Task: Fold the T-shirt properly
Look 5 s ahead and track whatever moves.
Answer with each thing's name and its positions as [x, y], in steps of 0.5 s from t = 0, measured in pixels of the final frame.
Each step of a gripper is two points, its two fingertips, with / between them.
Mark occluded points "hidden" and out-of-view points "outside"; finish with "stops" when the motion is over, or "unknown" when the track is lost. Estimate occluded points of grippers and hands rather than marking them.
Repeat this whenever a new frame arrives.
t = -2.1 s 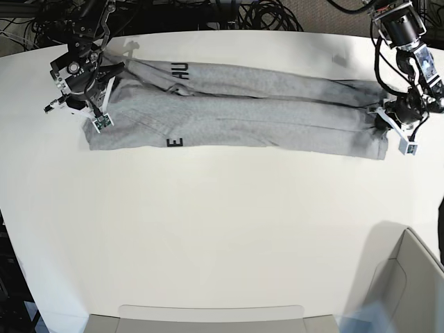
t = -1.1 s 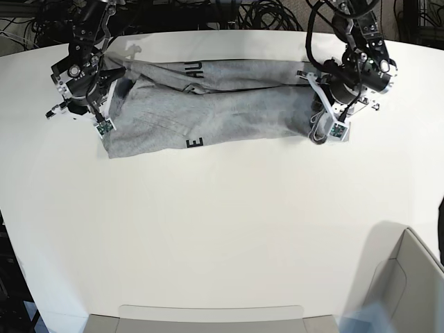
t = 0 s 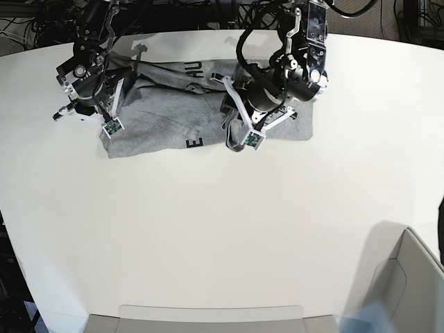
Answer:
grey T-shirt with black lettering: [205, 104] [205, 104] [205, 104] [205, 104] [206, 105] [203, 109] [185, 109] [173, 108] [189, 109] [210, 116] [239, 108]
robot's left gripper: [233, 107]/[222, 101] [237, 110]/[221, 101] [242, 110]/[226, 101] [245, 107]/[229, 97] [247, 102]/[231, 93] [247, 102]/[231, 93] [265, 103]/[249, 95] [304, 100]/[288, 95] [326, 95]/[310, 92] [330, 88]/[314, 86] [328, 86]/[313, 85]
robot's right gripper: [102, 103]/[94, 108] [102, 111]/[94, 115] [93, 113]/[77, 115] [119, 99]/[105, 101] [138, 115]/[125, 116] [138, 117]/[136, 117] [80, 126]/[78, 125] [99, 120]/[97, 120] [129, 131]/[127, 133] [208, 131]/[206, 133] [265, 109]/[263, 111]

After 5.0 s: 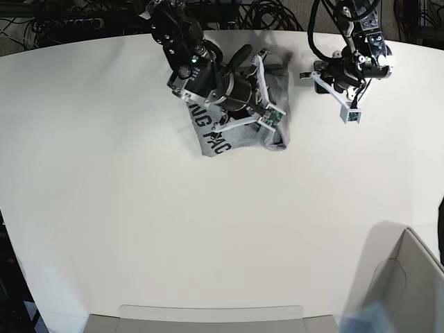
robot's left gripper: [328, 86]/[313, 85] [328, 87]/[313, 85] [328, 86]/[313, 85] [329, 87]/[313, 85] [331, 87]/[315, 85] [353, 83]/[337, 82] [373, 78]/[358, 80] [373, 78]/[358, 80] [372, 79]/[357, 81] [363, 100]/[352, 97] [309, 104]/[309, 103]
robot's right gripper: [265, 109]/[263, 111] [257, 133]/[254, 134] [262, 135]/[260, 136] [300, 107]/[286, 118] [256, 146]/[251, 149] [222, 132]/[221, 132] [285, 71]/[285, 71] [263, 87]/[262, 87] [287, 65]/[287, 66] [234, 150]/[233, 150] [196, 161]/[196, 161]

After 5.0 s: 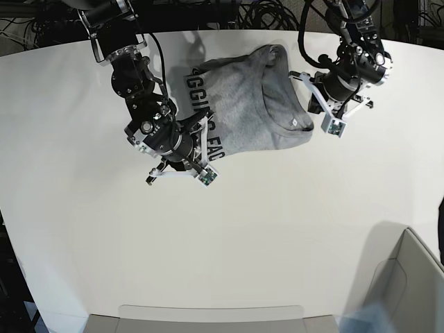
grey T-shirt with black lettering: [244, 105] [244, 105] [253, 116] [268, 145] [268, 145] [272, 149] [325, 173] [349, 172] stops
robot's left gripper: [309, 104]/[309, 103] [268, 74]/[268, 74] [283, 110]/[283, 110] [289, 180]/[288, 180] [268, 160]/[267, 160] [245, 141]/[244, 141] [310, 153]/[310, 153] [339, 178]/[339, 178] [351, 137]/[351, 137] [339, 62]/[339, 62] [342, 26]/[341, 26]
robot's right gripper: [196, 161]/[196, 161] [190, 154]/[189, 154] [205, 115]/[205, 115] [234, 95]/[234, 96] [127, 139]/[127, 139] [122, 122]/[122, 122] [123, 121]/[123, 121] [147, 131]/[147, 132] [159, 97]/[159, 97] [160, 48]/[159, 48] [147, 23]/[147, 23]

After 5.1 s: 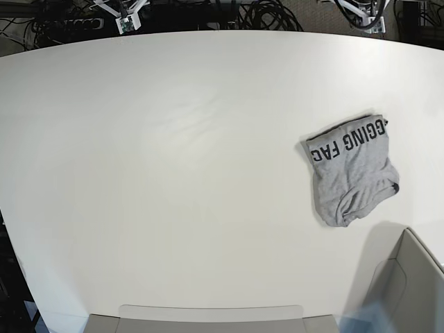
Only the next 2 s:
robot's left gripper: [345, 16]/[345, 16] outside outside outside outside
robot's right gripper: [144, 16]/[144, 16] outside outside outside [80, 31]/[80, 31]

